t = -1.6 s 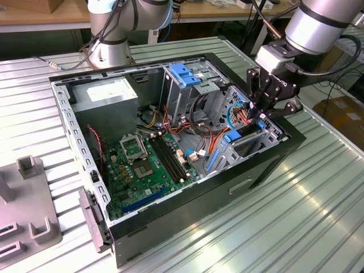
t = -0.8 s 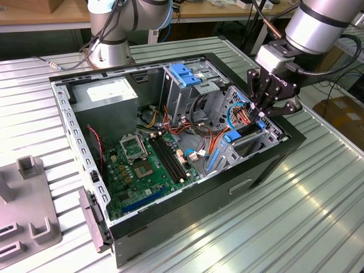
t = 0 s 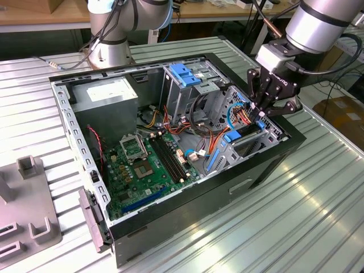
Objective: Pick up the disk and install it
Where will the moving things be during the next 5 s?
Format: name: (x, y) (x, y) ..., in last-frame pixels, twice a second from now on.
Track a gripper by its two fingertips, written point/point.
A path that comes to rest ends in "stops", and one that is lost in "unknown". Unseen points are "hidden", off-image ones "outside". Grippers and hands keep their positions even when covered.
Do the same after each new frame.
gripper: (255, 117)/(255, 117) (256, 116)/(256, 116) (258, 113)/(258, 113) (261, 108)/(261, 108) (259, 108)/(259, 108) (255, 105)/(255, 105) (250, 102)/(250, 102) (246, 98)/(247, 98) (249, 100)/(249, 100) (249, 101)/(249, 101) (245, 98)/(252, 104)

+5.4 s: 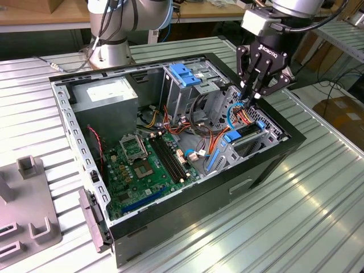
gripper: (244, 98)/(251, 104) (244, 100)/(251, 105) (245, 103)/(252, 107) (246, 106)/(248, 107) (247, 108)/(249, 110) (245, 110)/(247, 111) (244, 112)/(246, 114) (242, 115)/(244, 116) (243, 115)/(245, 117) (244, 118)/(246, 120) (244, 120)/(246, 121)

